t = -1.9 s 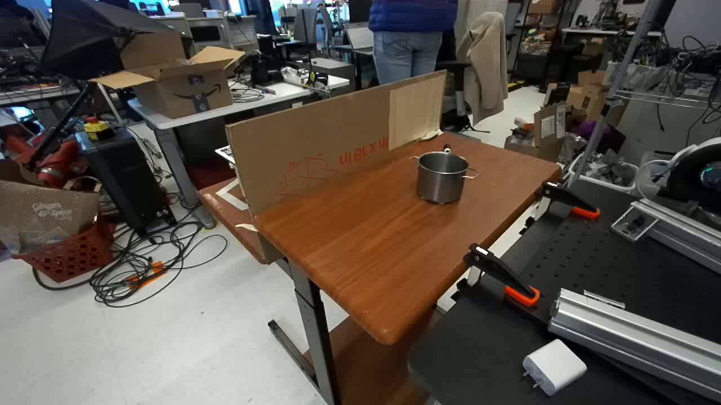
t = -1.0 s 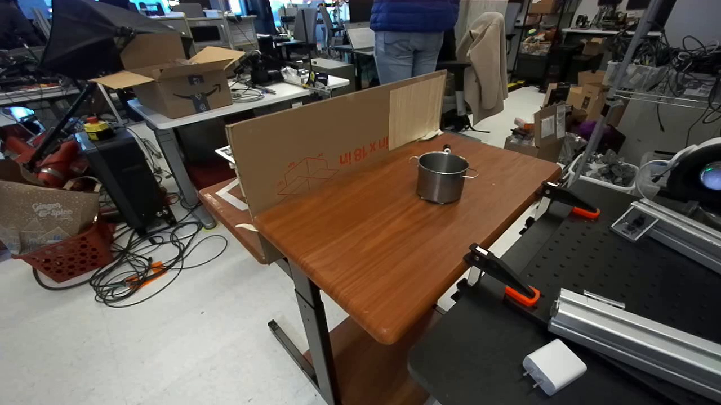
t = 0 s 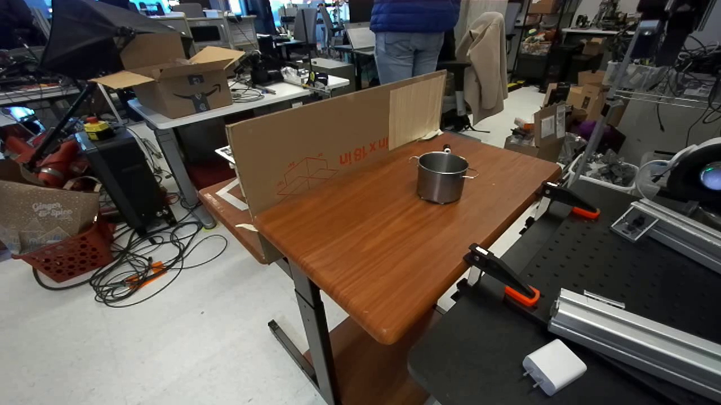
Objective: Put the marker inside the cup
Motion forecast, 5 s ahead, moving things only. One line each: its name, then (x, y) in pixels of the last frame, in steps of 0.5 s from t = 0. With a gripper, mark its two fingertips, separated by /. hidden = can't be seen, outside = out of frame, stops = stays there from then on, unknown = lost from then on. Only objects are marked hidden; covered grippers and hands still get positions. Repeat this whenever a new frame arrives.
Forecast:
gripper: (667, 62)/(646, 57) (667, 62)/(646, 57) (667, 62)/(646, 57) (667, 62)/(646, 57) (667, 62)/(646, 57) (667, 62)/(646, 57) (662, 60)/(639, 55) (619, 37)/(584, 29) (580, 39)/(539, 23) (537, 59)/(497, 46) (512, 88)/(473, 79)

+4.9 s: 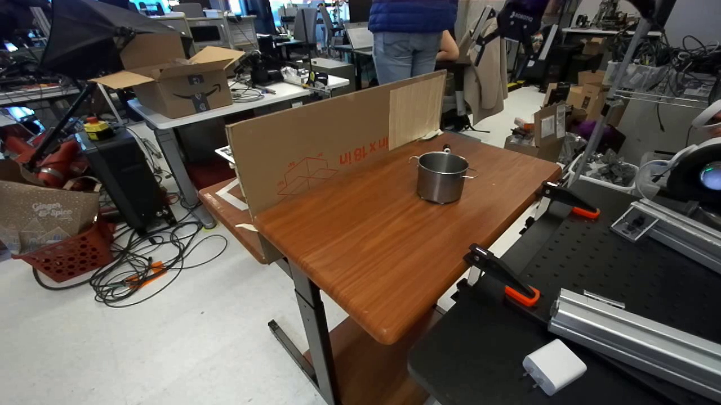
black and white marker: (446, 158) (446, 158) (446, 158) (446, 158) (446, 158) (447, 158) (447, 158) (448, 149) (450, 134) (451, 118) (450, 120)
gripper: (517, 79)/(478, 69) (505, 110)/(466, 103) (493, 128)/(455, 123) (482, 135)/(446, 131) (478, 143)/(443, 140) (467, 151)/(441, 149) (453, 149)/(446, 148) (451, 143)/(444, 142) (461, 113)/(454, 112) (460, 96)/(452, 95) (444, 95)/(436, 95)

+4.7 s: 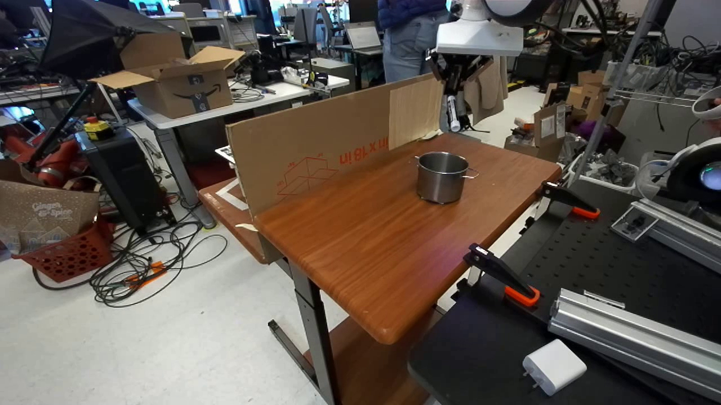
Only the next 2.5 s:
black and white marker: (452, 113) (448, 123) (445, 134) (442, 143) (438, 152) (434, 160)
gripper: (454, 92)/(446, 92) (443, 98)/(435, 99) (440, 109)/(432, 110) (438, 118)/(429, 119) (440, 128)/(431, 130) (451, 130)/(426, 135)

